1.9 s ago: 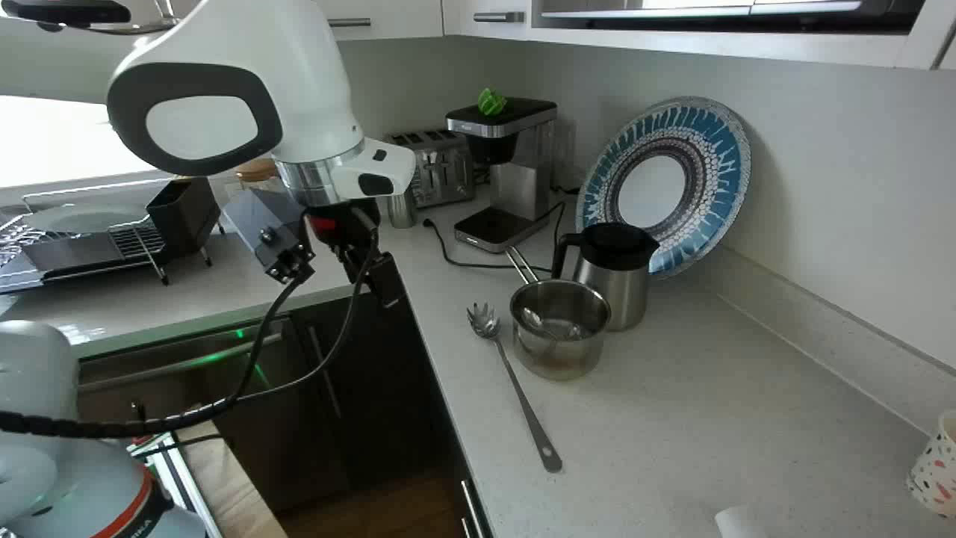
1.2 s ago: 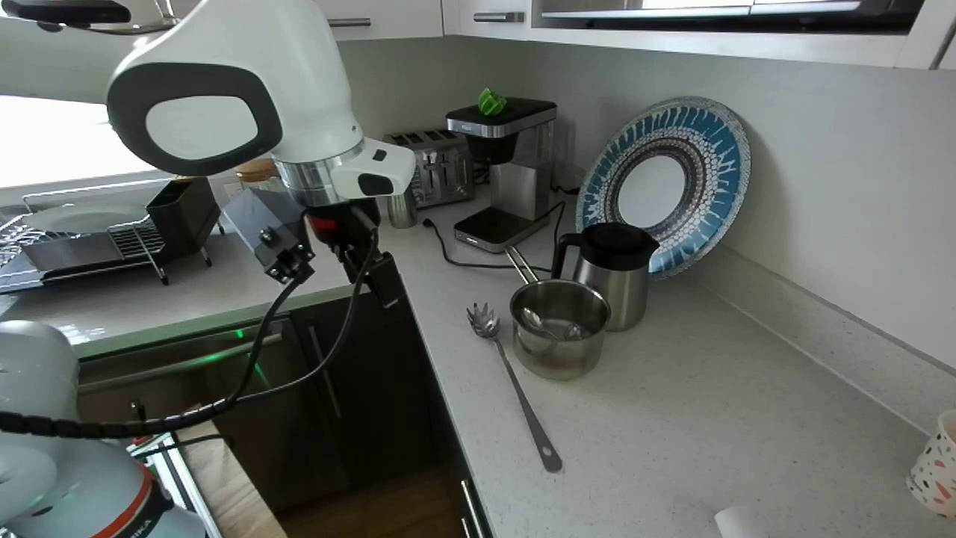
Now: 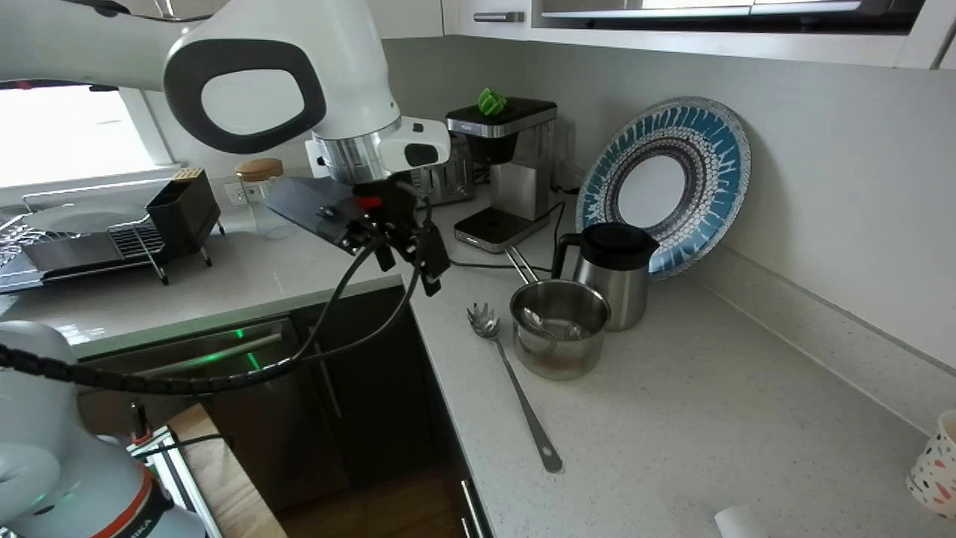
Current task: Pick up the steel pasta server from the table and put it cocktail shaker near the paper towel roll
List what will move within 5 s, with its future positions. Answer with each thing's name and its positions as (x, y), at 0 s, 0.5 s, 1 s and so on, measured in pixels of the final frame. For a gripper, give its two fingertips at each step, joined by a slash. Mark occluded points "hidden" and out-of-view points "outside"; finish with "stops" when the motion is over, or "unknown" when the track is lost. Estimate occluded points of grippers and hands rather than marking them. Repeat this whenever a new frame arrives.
gripper: (434, 293)/(392, 272) (474, 333)/(427, 305) (484, 373)/(440, 340) (493, 382)/(438, 367) (508, 390)/(450, 390) (505, 355)/(451, 368) (506, 340)/(457, 354) (521, 345)/(492, 349) (528, 343)/(492, 347) (513, 359)/(470, 363) (513, 359)/(483, 363)

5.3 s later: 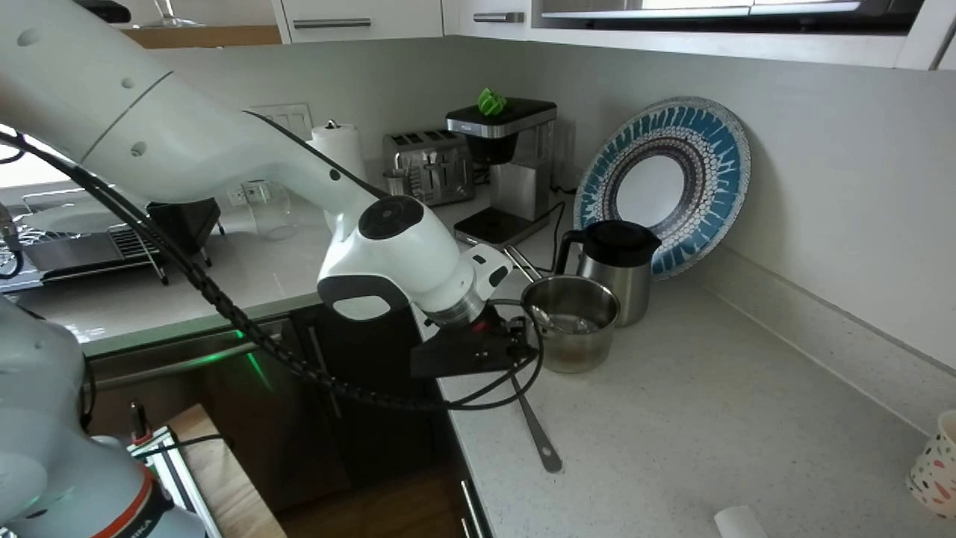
steel pasta server: (517, 387) (524, 384) (528, 381) (529, 380) (529, 380) (530, 380) (532, 377) (512, 369) (487, 334) (468, 302) (456, 265)
gripper: (517, 356)/(488, 360) (524, 359)/(504, 361) (515, 358)/(515, 358) (517, 359)/(497, 362) (527, 356)/(483, 365) (540, 354)/(500, 362) (537, 363)/(522, 365) (517, 359)/(515, 360) (487, 324)/(486, 325) (467, 302)/(465, 302) (450, 255)/(449, 256)

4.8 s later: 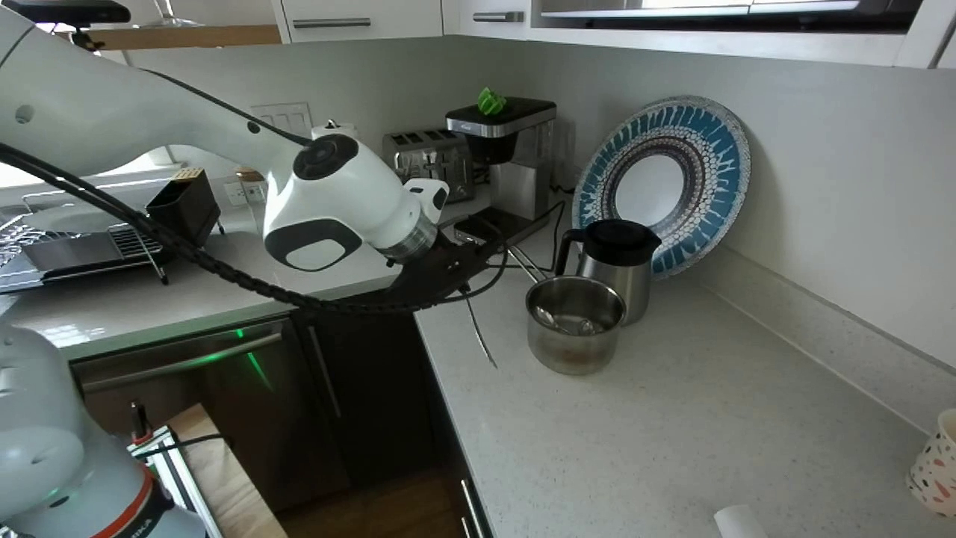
steel pasta server: (466, 294) (441, 220) (417, 145) (396, 92) (382, 87) (374, 87) (382, 93) (388, 97) (396, 106) (398, 115) (405, 133)
gripper: (465, 290)/(464, 291) (423, 197)/(422, 198) (419, 127)/(417, 128) (401, 94)/(400, 95) (390, 92)/(389, 93) (374, 80)/(373, 80) (382, 82)/(381, 83) (386, 96)/(385, 96) (397, 103)/(395, 103) (397, 108)/(396, 107) (409, 125)/(408, 124)

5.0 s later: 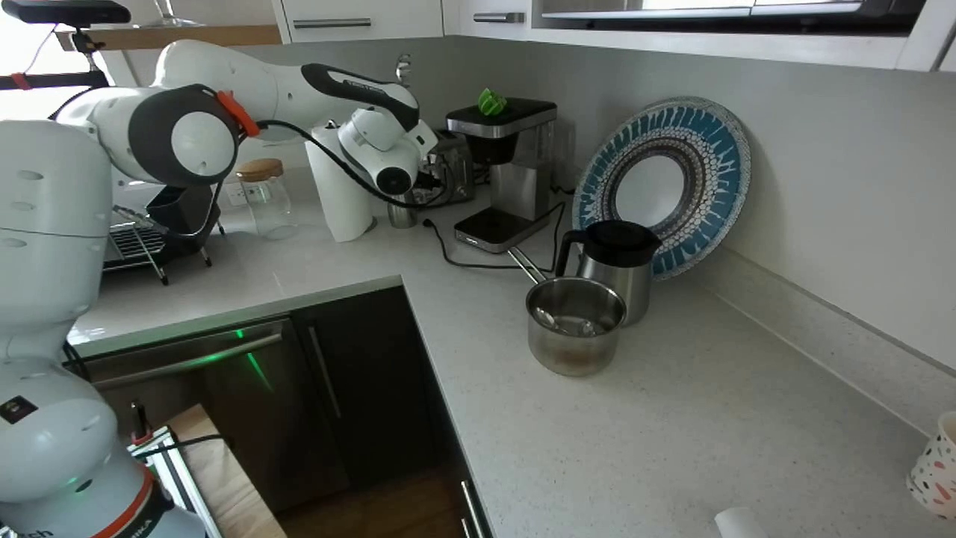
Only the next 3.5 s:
steel pasta server: (405, 133) (402, 144) (400, 150) (396, 154) (395, 157) (395, 161) stops
gripper: (409, 125)/(408, 124) (405, 136)/(404, 135) (399, 143)/(398, 142) (393, 154)/(392, 153) (397, 161)/(391, 160) (400, 162)/(388, 161) (391, 152)/(381, 152) (384, 135)/(354, 138)

